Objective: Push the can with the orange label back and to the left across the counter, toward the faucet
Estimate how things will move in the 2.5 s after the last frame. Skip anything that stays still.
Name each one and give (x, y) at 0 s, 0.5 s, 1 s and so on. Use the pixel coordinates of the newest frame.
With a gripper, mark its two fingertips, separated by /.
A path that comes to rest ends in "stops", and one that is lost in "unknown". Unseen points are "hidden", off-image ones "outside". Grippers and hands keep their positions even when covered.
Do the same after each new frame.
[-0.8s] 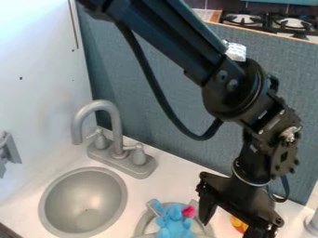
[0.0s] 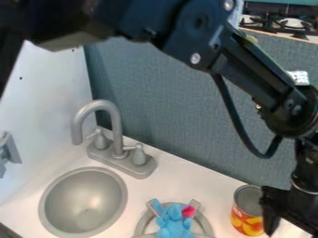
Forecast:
can with orange label: (249, 211) (243, 207) (237, 204) (226, 198) (216, 193) (214, 192)
black robot gripper: (269, 236)/(316, 236) (265, 230)/(307, 236) (260, 224)/(298, 233) (250, 213)/(284, 224) (226, 194)/(258, 206) (212, 183)/(244, 195)

